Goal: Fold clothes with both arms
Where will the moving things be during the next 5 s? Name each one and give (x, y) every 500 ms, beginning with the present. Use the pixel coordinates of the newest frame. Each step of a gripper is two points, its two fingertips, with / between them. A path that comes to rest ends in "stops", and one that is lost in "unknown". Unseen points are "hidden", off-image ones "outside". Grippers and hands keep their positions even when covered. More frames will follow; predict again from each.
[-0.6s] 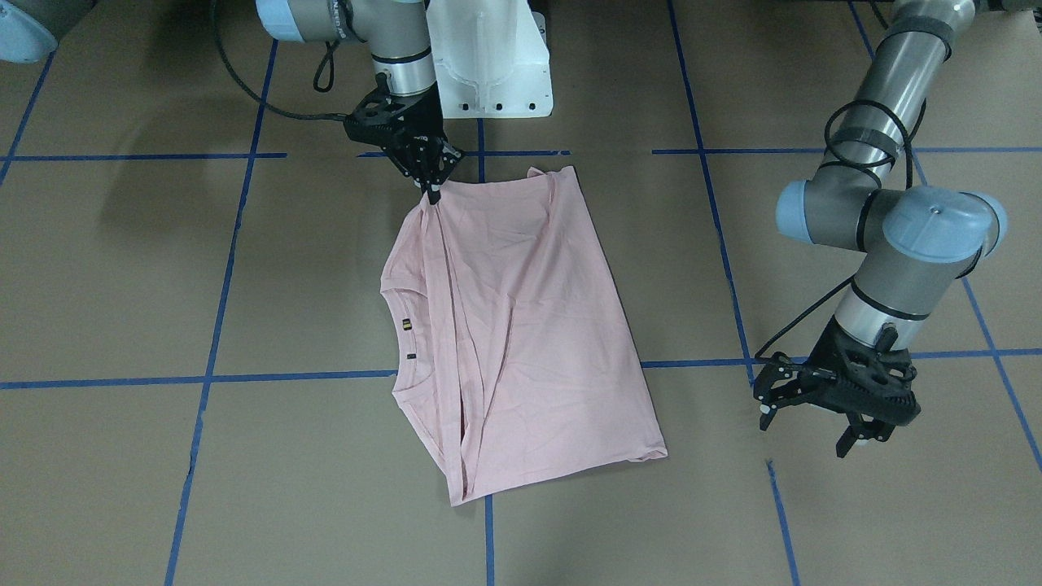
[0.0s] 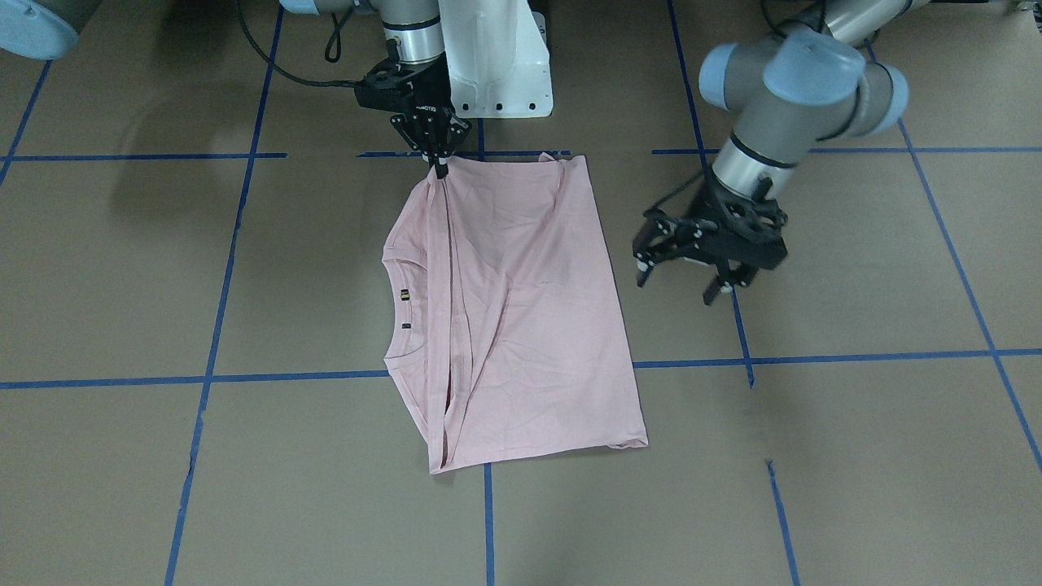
pink T-shirt: (510, 316) (509, 315) (508, 313) (508, 313) (508, 313) (508, 313) (507, 311) (499, 293) (496, 260) (493, 226) (496, 235)
robot's left gripper: (707, 308)/(646, 291) (607, 184)/(558, 176) (583, 162)/(553, 161) (581, 162)/(555, 161) (576, 160)/(556, 160) (572, 160)/(559, 160) (567, 160)/(563, 159) (559, 129)/(559, 129) (564, 32)/(563, 32) (568, 66)/(567, 66) (584, 143)/(583, 143)
robot's right gripper: (443, 179)/(440, 178) (439, 176)/(436, 176) (437, 176)/(434, 175) (436, 176)/(433, 175) (434, 176)/(432, 176) (435, 176)/(432, 176) (434, 177)/(432, 176) (424, 166)/(422, 166) (400, 97)/(397, 97) (406, 107)/(403, 107) (420, 180)/(417, 179)

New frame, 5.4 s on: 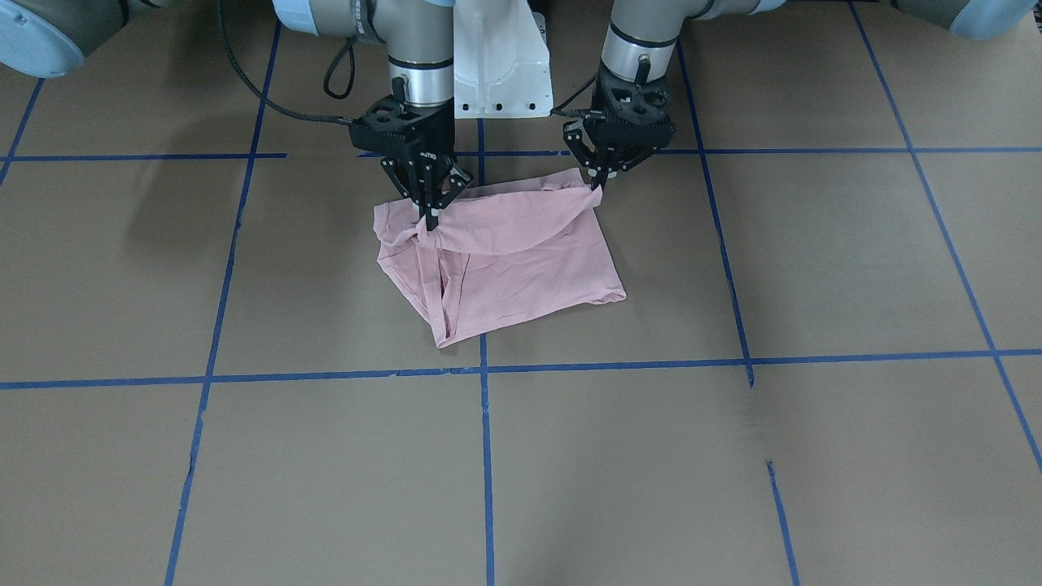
robot's left gripper: (596, 190)/(595, 190) (634, 275)/(630, 275) (714, 337)/(666, 330) (729, 312)/(665, 299) (847, 293)/(775, 273) outside/(965, 260) outside outside outside stops
robot's right gripper: (432, 229)/(429, 228) (449, 319)/(445, 318) (464, 394)/(414, 375) (395, 373)/(331, 359) (161, 320)/(80, 322) outside outside outside stops

